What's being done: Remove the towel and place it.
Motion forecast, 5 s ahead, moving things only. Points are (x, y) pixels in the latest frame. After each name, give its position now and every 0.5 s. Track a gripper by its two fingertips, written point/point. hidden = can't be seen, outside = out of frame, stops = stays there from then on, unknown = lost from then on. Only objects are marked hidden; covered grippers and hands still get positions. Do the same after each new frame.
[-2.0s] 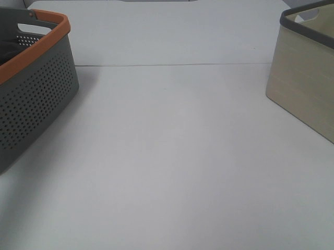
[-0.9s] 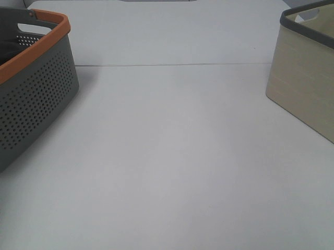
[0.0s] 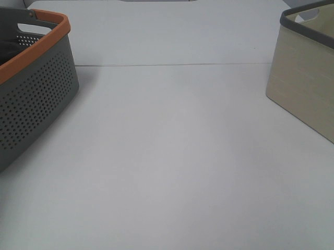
dark gray towel: (7, 53) (7, 53) (7, 53) (7, 53) (6, 55) (4, 53) (3, 50) (7, 35) (20, 19) (97, 24) (154, 38)
right gripper: outside outside outside outside outside outside outside outside outside (326, 87)/(333, 78) (297, 80)/(313, 71)

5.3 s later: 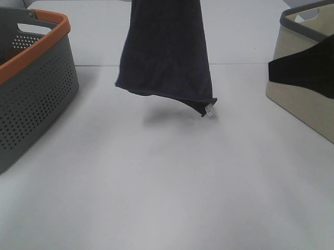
dark gray towel: (166, 47) (163, 48) (161, 49) (159, 49) (171, 47) (184, 40) (184, 39) (183, 39) (184, 38) (184, 38) (181, 42)
right gripper: (269, 73)/(292, 64) (215, 52)/(243, 45) (161, 31)/(194, 27) (111, 12)/(149, 10) (114, 17)/(159, 17) (124, 14)/(169, 17) (126, 21)/(172, 23) (128, 29)/(175, 31) (141, 47)/(185, 46) (155, 62)/(191, 58) (169, 70)/(193, 63)

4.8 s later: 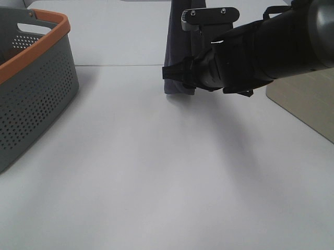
dark gray towel: (184, 39) (176, 46) (168, 54) (194, 63) (177, 71) (169, 78) (162, 93) (162, 106) (175, 103) (184, 85) (191, 58)
right gripper: (163, 73)/(192, 65) (177, 65)/(194, 59) (190, 56)/(195, 53) (213, 48)/(216, 45) (212, 55)/(215, 53) (199, 84)/(203, 82) (184, 127)/(187, 125) (190, 177)/(194, 173) (225, 163)/(229, 159) (250, 77)/(254, 74) (243, 22)/(247, 18)

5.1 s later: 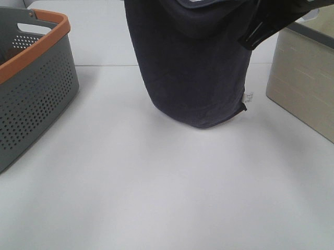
dark gray towel: (192, 55) (189, 33) (175, 27) (185, 54) (185, 95) (185, 110) (185, 120) (185, 130) (185, 139) stops
left gripper: outside outside outside (121, 7)/(124, 7) (127, 67)/(131, 67) (109, 107)/(113, 107) (99, 119)/(113, 123) (93, 126)/(117, 135) (87, 132)/(122, 146) (81, 87)/(122, 99) (10, 12)/(24, 19)
right gripper: (241, 16)/(245, 12) outside outside (218, 27)/(222, 29) (236, 92)/(240, 93) (251, 129)/(256, 129) (252, 144)/(266, 141) (250, 154)/(275, 149) (248, 165)/(284, 157) (250, 82)/(293, 77) outside

